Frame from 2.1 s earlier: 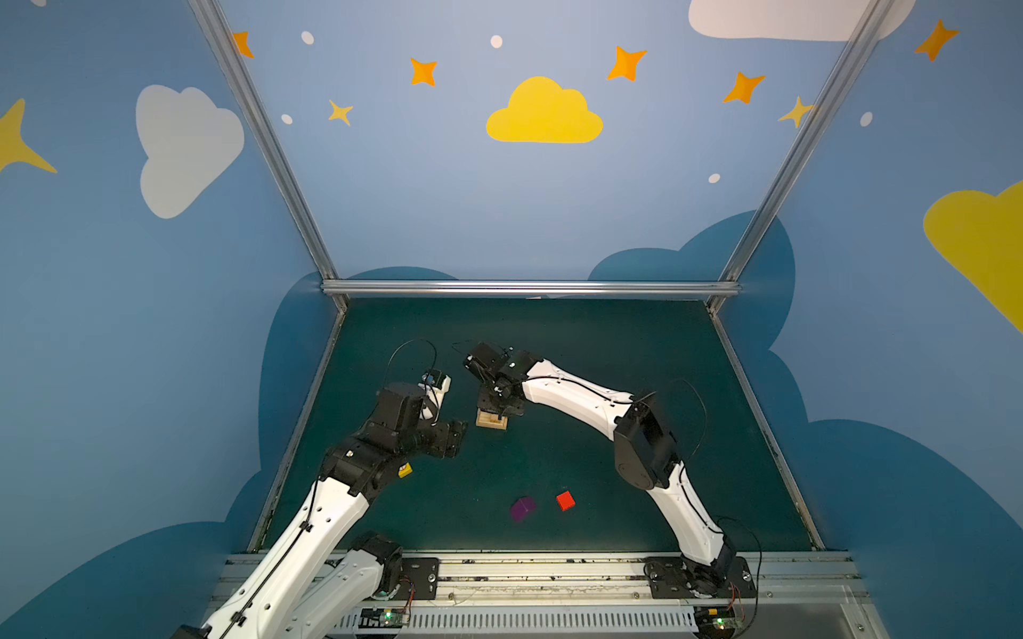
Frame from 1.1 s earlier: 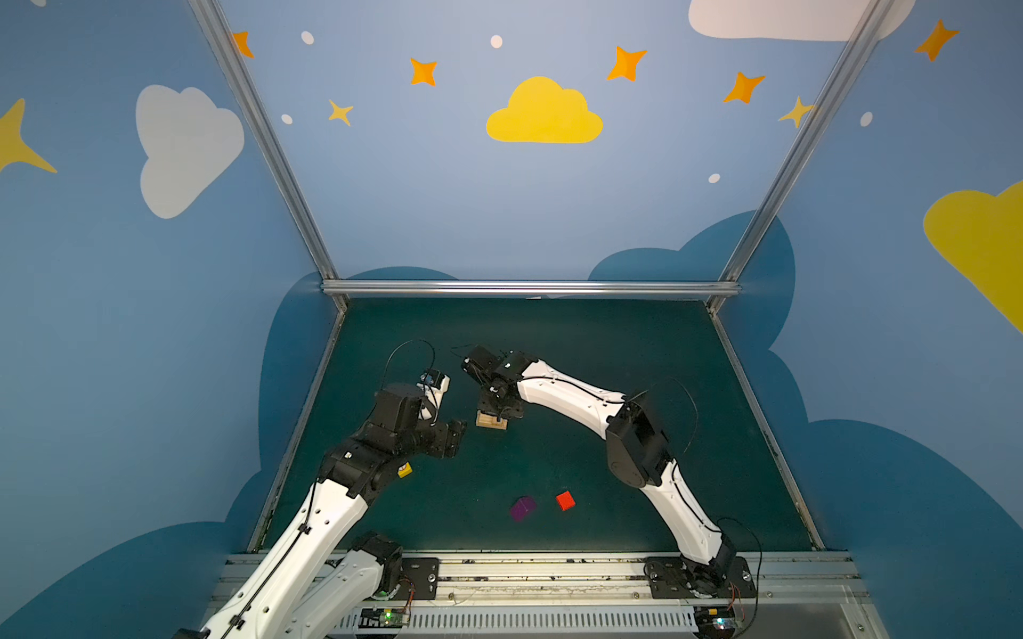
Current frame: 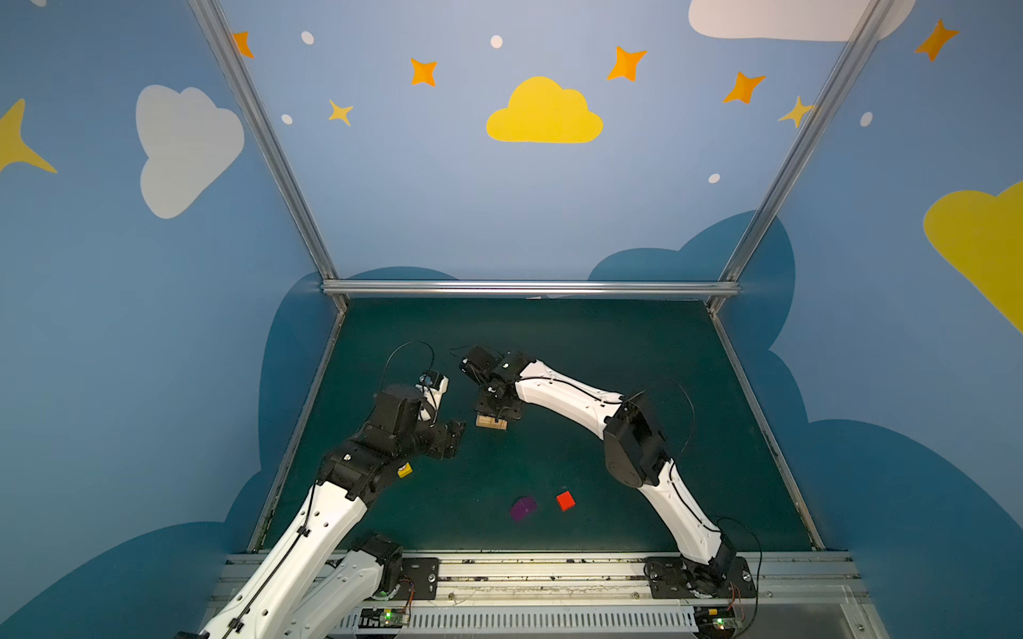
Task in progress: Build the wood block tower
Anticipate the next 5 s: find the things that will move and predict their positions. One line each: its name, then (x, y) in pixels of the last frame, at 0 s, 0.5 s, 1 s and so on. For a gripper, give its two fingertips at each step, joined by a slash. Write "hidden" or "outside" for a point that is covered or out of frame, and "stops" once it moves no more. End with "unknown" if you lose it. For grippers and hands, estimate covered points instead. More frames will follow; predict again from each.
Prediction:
left gripper: (457, 447)/(464, 428) (457, 447)/(464, 428) (457, 447)/(464, 428) (454, 447)/(460, 427) (450, 446)/(456, 426) (445, 446)/(451, 425) (443, 445)/(449, 424) (443, 444)/(449, 423) (442, 444)/(449, 423) (434, 434)/(443, 416) (426, 411)/(442, 402)
right gripper: (492, 414)/(505, 415) (492, 414)/(505, 415) (492, 414)/(505, 415) (492, 413)/(506, 414) (491, 411)/(507, 412) (491, 409)/(508, 411) (491, 410)/(509, 411) (491, 411)/(510, 412) (491, 409)/(510, 411) (500, 393)/(518, 398) (535, 397)/(542, 407)

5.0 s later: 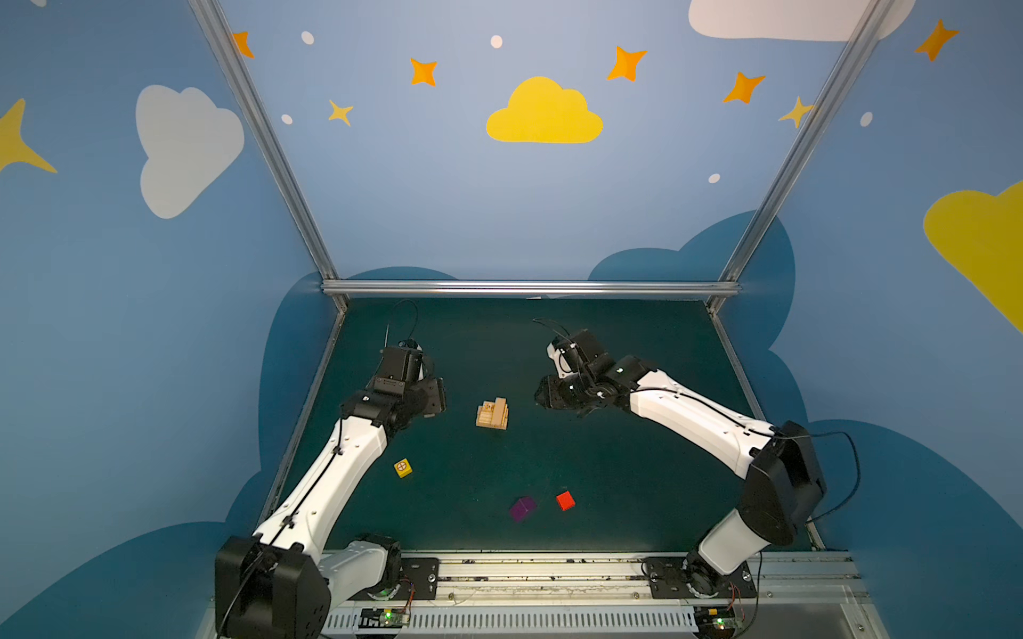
right gripper: (535, 396)/(543, 406) (525, 404)/(533, 415) (517, 410)/(525, 420) (510, 403)/(517, 413) (503, 407)/(509, 415) stops

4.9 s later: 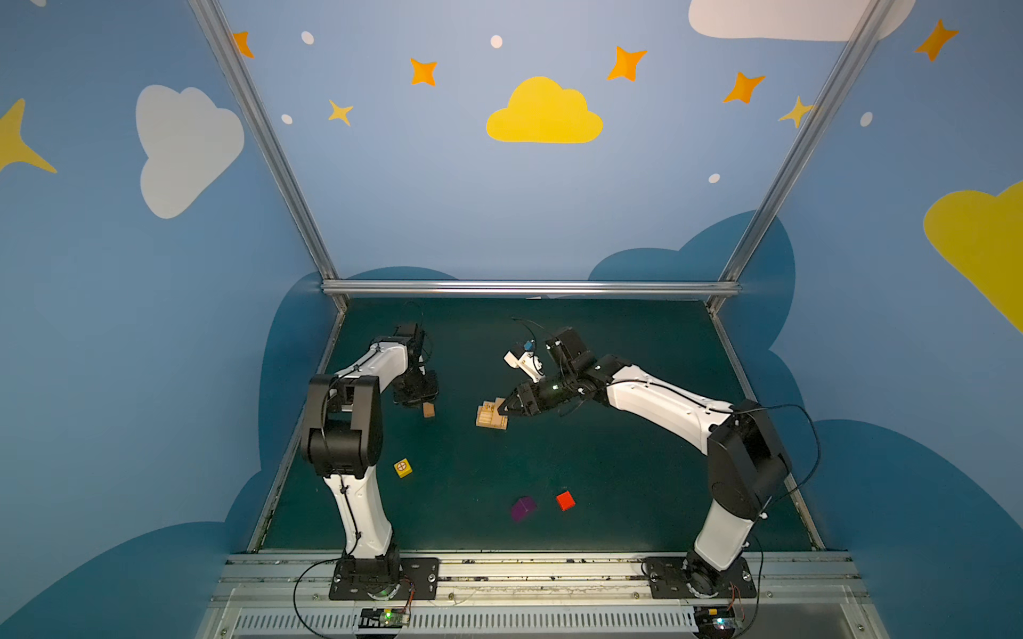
brown wooden plank block: (428, 404) (427, 404) (427, 404) (429, 404) (431, 403) (436, 397) (451, 389) (462, 392) (469, 397) (479, 404) (484, 407)
left gripper: (419, 403)/(436, 399) (420, 403)/(433, 401) (421, 403)/(434, 401) (423, 403)/(435, 401) (425, 401)/(437, 399) (430, 396)/(443, 394) (445, 389)/(458, 387) (455, 392)/(468, 391) (463, 397)/(475, 396) (472, 404)/(485, 402) (478, 407)/(491, 406)

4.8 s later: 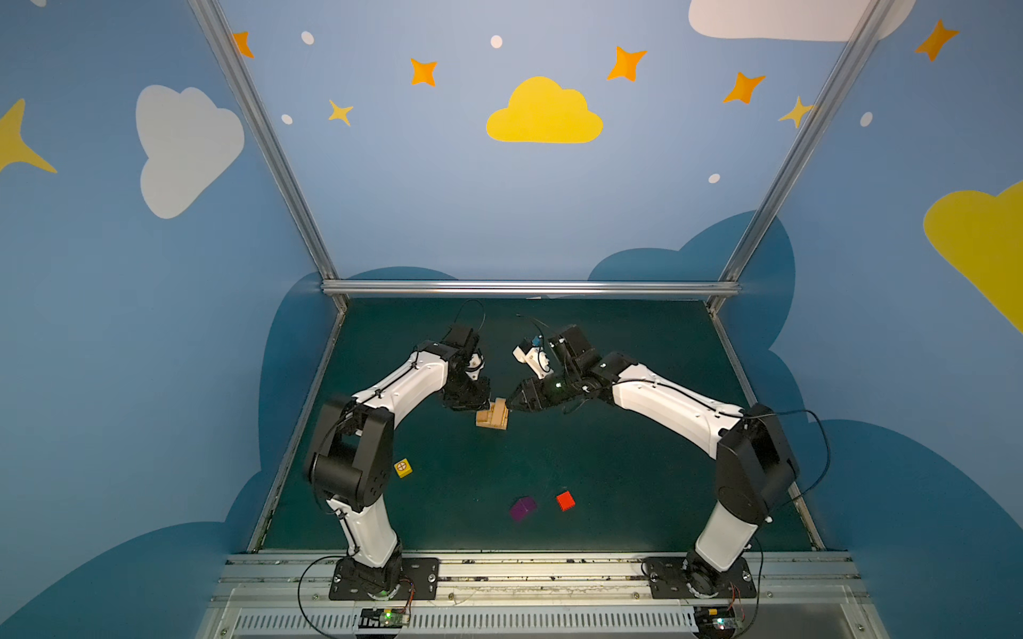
left gripper: (478, 407)/(491, 406) (478, 407)/(491, 406) (478, 407)/(491, 406) (480, 407)/(492, 406) (480, 407)/(493, 406) (480, 406)/(494, 406) (478, 405)/(494, 404) (470, 393)/(488, 391) stops

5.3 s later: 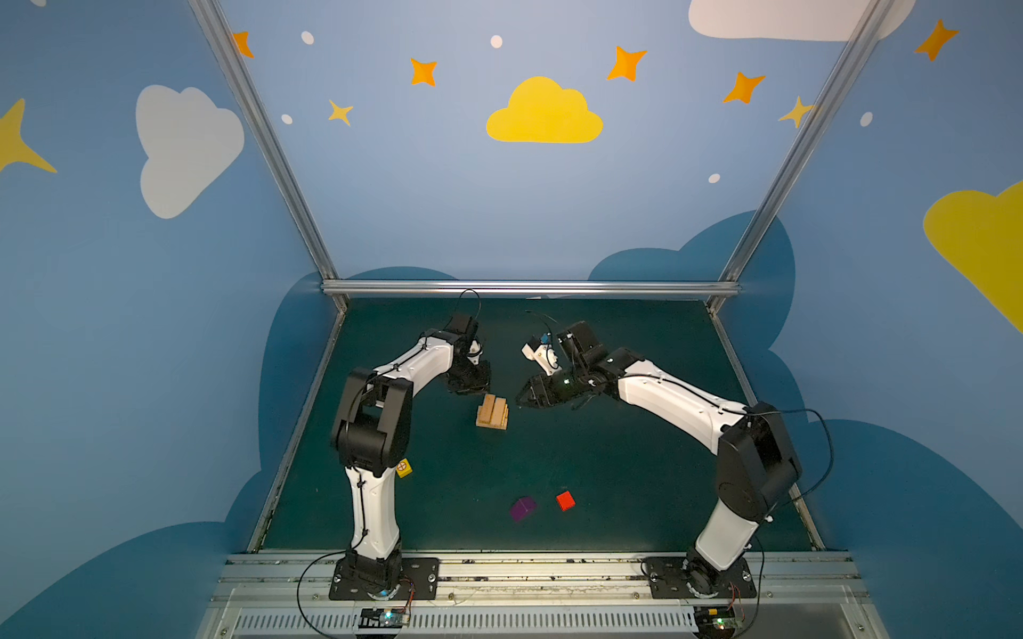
right gripper: (516, 398)/(521, 404) (516, 399)/(521, 405) (516, 399)/(521, 406) (516, 399)/(521, 406) (517, 402)/(522, 408) (519, 406)/(524, 413) (516, 407)/(521, 414) (511, 407)/(516, 414) (511, 407)/(516, 414) (506, 415)/(511, 422) (501, 423)/(506, 430)

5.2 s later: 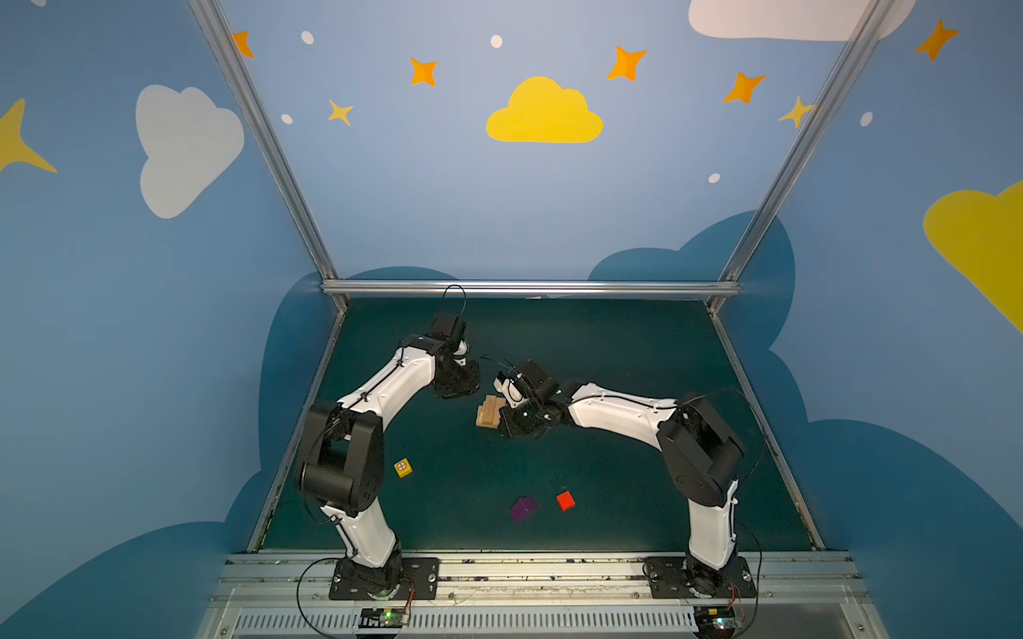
left gripper: (470, 391)/(476, 388) (470, 390)/(476, 387) (470, 390)/(476, 387) (469, 390)/(475, 387) (465, 386)/(472, 383) (474, 392)/(483, 388) (512, 435)/(524, 425) (551, 496)/(569, 479) (557, 515)/(576, 497) stops
right gripper: (499, 427)/(504, 433) (496, 425)/(501, 432) (496, 425)/(500, 431) (496, 425)/(500, 431) (498, 420)/(504, 427) (526, 415)/(532, 423) (573, 423)/(579, 431) (604, 443)/(609, 451) (609, 455)/(614, 463) stops

